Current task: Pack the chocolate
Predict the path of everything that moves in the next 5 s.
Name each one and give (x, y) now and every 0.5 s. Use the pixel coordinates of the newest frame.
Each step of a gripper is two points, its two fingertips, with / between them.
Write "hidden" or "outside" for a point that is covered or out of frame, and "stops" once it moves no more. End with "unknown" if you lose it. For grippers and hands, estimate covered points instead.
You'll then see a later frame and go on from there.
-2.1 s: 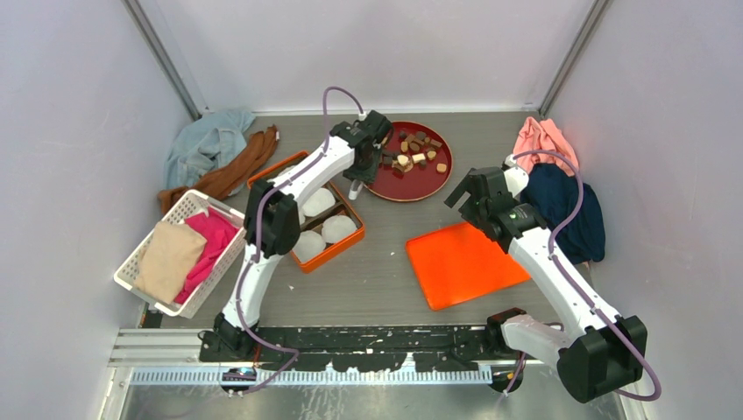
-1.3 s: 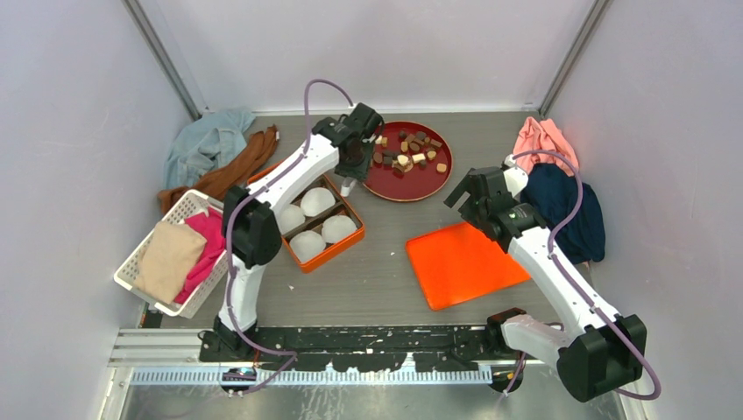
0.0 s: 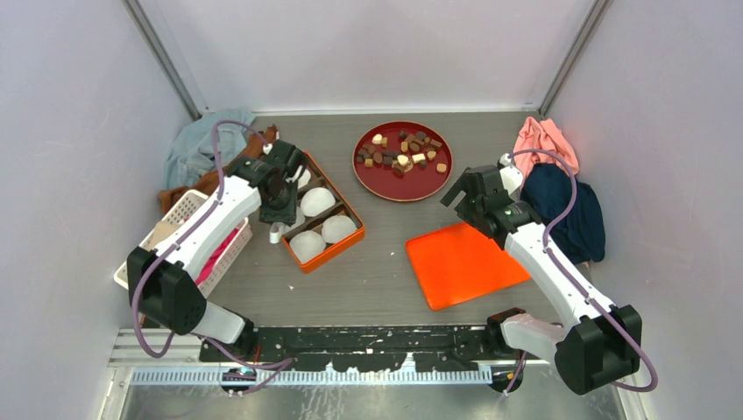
metal tongs: (283, 213) (285, 219) (286, 218) (287, 198) (306, 183) (329, 172) (353, 162) (357, 166) (358, 169) (358, 167) (356, 161)
robot's left gripper: (277, 223)/(288, 224) (277, 229)/(288, 230) (277, 229)/(291, 229) (279, 206)/(290, 206) (329, 182)/(338, 182) (344, 177)/(351, 177) (354, 173)/(361, 173) stops

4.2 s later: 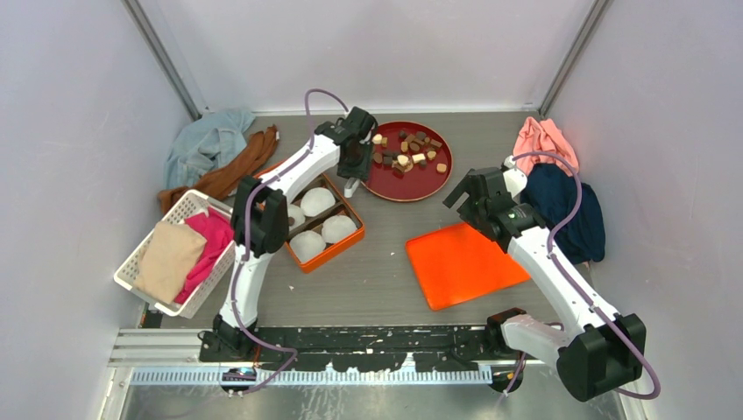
metal tongs: (359, 169) (357, 164) (356, 159) (352, 155) (336, 174) (320, 194) (309, 208) (309, 207) (312, 199) (346, 187) (376, 177)
robot's left gripper: (353, 178)/(364, 180) (355, 174)/(366, 175) (355, 175)/(365, 176) (351, 163)/(361, 164) (321, 186)/(332, 187) (305, 215)/(316, 217) (303, 213)/(313, 215) (302, 213)/(313, 215) (302, 203)/(311, 204) (352, 186)/(359, 189) (372, 186)/(382, 189)

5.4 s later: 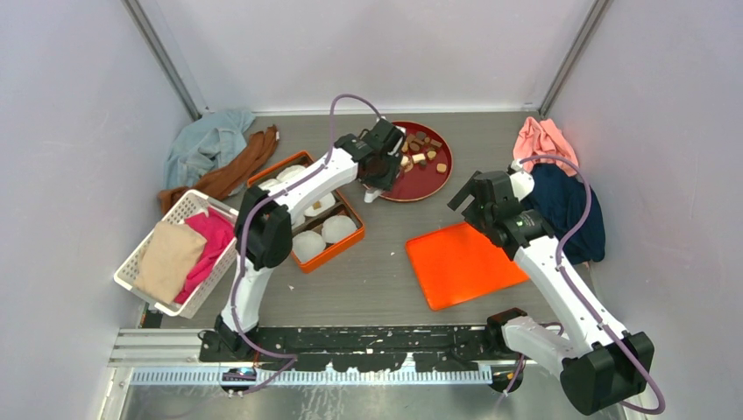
metal tongs: (384, 174) (386, 177) (387, 180) (387, 180) (373, 174) (335, 203) (304, 229) (301, 243) stops
robot's left gripper: (379, 186)/(389, 189) (380, 187)/(391, 190) (379, 185)/(390, 189) (380, 185)/(388, 188) (367, 182)/(376, 185) (331, 198)/(341, 202) (299, 234)/(309, 236) (290, 252)/(301, 253) (291, 261)/(302, 262) (295, 260)/(306, 261) (292, 254)/(303, 255)

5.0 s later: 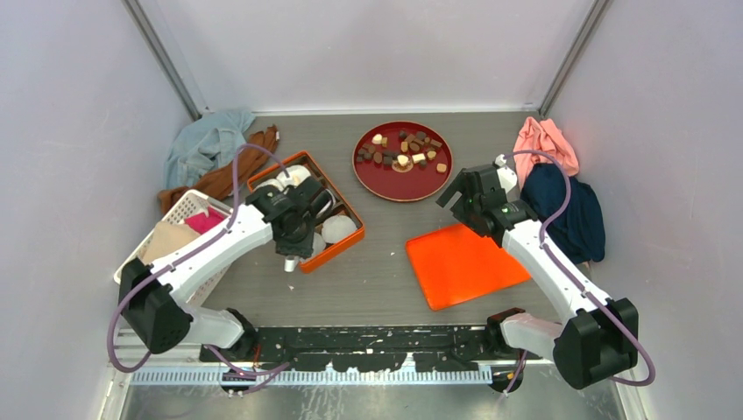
metal tongs: (302, 244) (301, 242) (300, 241) (300, 242) (308, 229) (351, 191) (373, 175) (369, 173) (370, 178) stops
robot's left gripper: (292, 254)/(303, 255) (286, 235)/(296, 237) (290, 252)/(300, 254) (290, 253)/(303, 255) (294, 238)/(305, 240) (352, 195)/(360, 196) (369, 186)/(379, 188) (362, 183)/(374, 185) stops

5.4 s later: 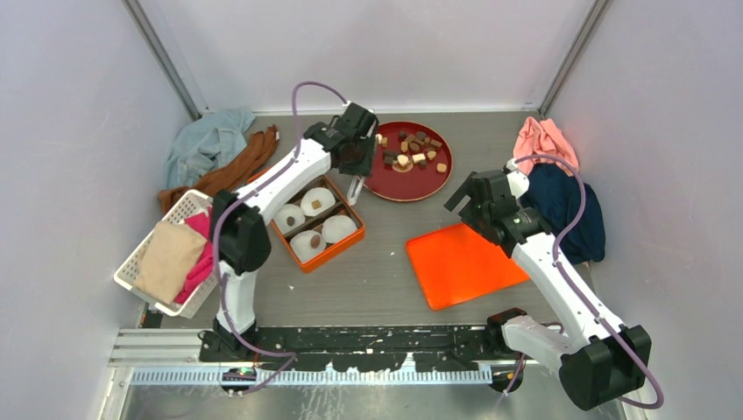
metal tongs: (362, 172) (329, 213) (317, 237) (319, 244) (319, 243) (316, 234) (314, 225) (340, 233) (366, 247) (371, 254) (372, 261)
brown oval chocolate: hidden (344, 184) (337, 210) (340, 219) (340, 224) (338, 229) (337, 233) hidden hidden hidden hidden
robot's left gripper: (358, 173)/(368, 174) (323, 215)/(333, 217) (315, 237)/(325, 239) (315, 246)/(325, 249) (314, 246)/(326, 249) (310, 241)/(320, 245) (315, 228)/(324, 231) (340, 233)/(347, 236) (365, 250)/(371, 253) (369, 257)/(380, 260) (361, 248)/(383, 256)
robot's right gripper: (450, 203)/(477, 223) (449, 201)/(475, 221) (447, 199)/(473, 219) (446, 199)/(472, 220) (445, 200)/(471, 220) (445, 200)/(471, 220) (445, 199)/(471, 219) (445, 199)/(471, 219) (447, 196)/(474, 217) (451, 199)/(478, 219) (428, 234)/(459, 247)

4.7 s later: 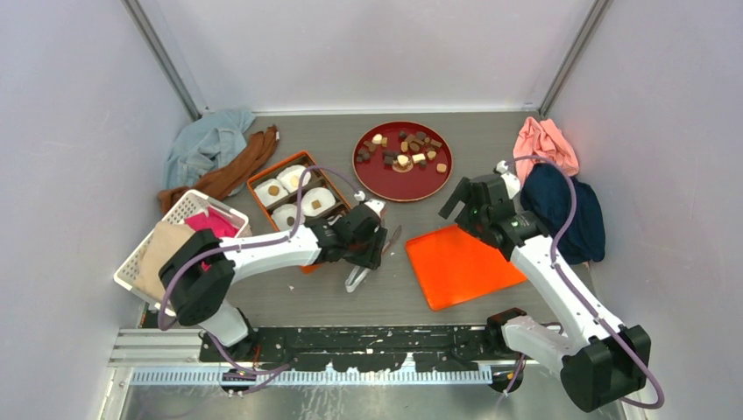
orange box lid: (472, 260) (472, 260) (472, 260) (472, 260) (469, 257) (449, 234) (429, 213) (416, 201) (415, 207) stops
robot's left gripper: (364, 257)/(379, 262) (361, 241)/(383, 250) (318, 205)/(342, 207) (302, 205)/(326, 203) (286, 195)/(309, 189) (299, 191)/(320, 186) (312, 189)/(330, 188) (330, 211)/(347, 215) (352, 217)/(371, 221) (366, 217)/(381, 220) (379, 221)/(383, 222)
robot's right gripper: (442, 211)/(471, 228) (425, 235)/(455, 248) (410, 273)/(436, 277) (417, 273)/(418, 273) (416, 233)/(417, 233) (411, 179)/(411, 179) (387, 164)/(388, 164) (374, 167)/(374, 167) (375, 175)/(376, 175) (382, 179)/(382, 179) (385, 183)/(385, 183)

